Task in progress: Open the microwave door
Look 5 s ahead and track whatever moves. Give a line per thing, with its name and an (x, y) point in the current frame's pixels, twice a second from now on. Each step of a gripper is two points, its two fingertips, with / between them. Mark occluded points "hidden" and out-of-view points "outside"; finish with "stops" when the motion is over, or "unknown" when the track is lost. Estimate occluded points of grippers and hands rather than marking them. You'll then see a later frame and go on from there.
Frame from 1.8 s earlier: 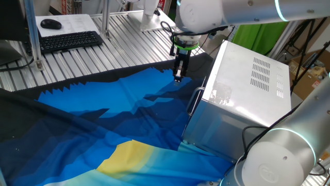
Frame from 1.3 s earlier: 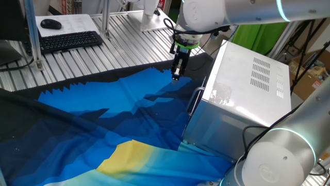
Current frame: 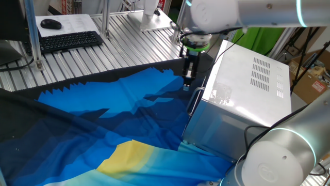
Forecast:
black robot gripper: (186, 90)/(186, 89) (190, 91)/(190, 90) (192, 92)/(192, 91) (194, 93)/(194, 92) (195, 94)/(196, 93) (194, 94)/(195, 92) (193, 93)/(194, 92) (192, 92)/(193, 91) (190, 89)/(190, 88) (187, 87)/(188, 86) (187, 87)/(188, 86)

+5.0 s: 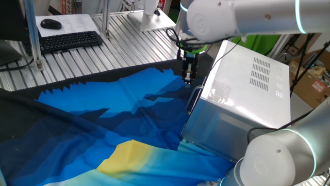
black robot gripper: (187, 87)/(188, 86) (186, 88)/(187, 87) (180, 88)/(181, 87) (184, 92)/(185, 91) (186, 94)/(187, 93) (188, 96)/(188, 95) (190, 98)/(191, 97) (193, 100)/(194, 99) (196, 102)/(196, 101) stops

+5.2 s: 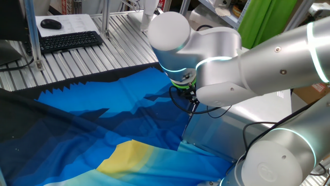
black robot gripper: (197, 103)/(197, 102) (197, 103)/(197, 102) (197, 103)/(197, 102) (197, 103)/(197, 102) (197, 103)/(197, 102) (192, 98)/(193, 97) (188, 93)/(188, 92) (189, 96)/(190, 95) (193, 99)/(194, 98) (196, 102)/(196, 100) (196, 102)/(196, 101)

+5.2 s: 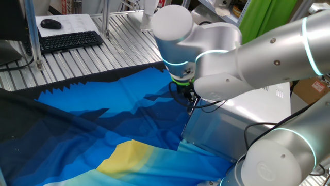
black robot gripper: (195, 102)/(196, 101) (194, 102)/(194, 101) (192, 101)/(193, 100) (179, 95)/(179, 94) (168, 88)/(168, 87) (167, 87)/(167, 86) (167, 88)/(167, 87) (156, 83)/(155, 82) (154, 81)/(153, 80) stops

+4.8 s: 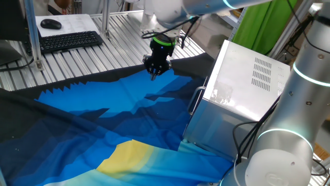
black robot gripper: (153, 81)/(152, 80) (154, 83)/(153, 83) (156, 88)/(155, 88) (160, 91)/(158, 91) (166, 92)/(164, 92) (174, 92)/(172, 93) (179, 95)/(178, 95) (185, 98)/(183, 98) (189, 98)/(187, 99) stops

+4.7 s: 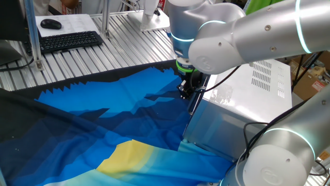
black robot gripper: (191, 98)/(190, 99) (191, 98)/(189, 98) (190, 97)/(189, 98) (190, 96)/(188, 97) (189, 96)/(188, 96) (189, 95)/(187, 96) (188, 95)/(187, 95) (188, 94)/(186, 95) (187, 94)/(186, 94) (185, 95)/(183, 95) (183, 97)/(181, 97)

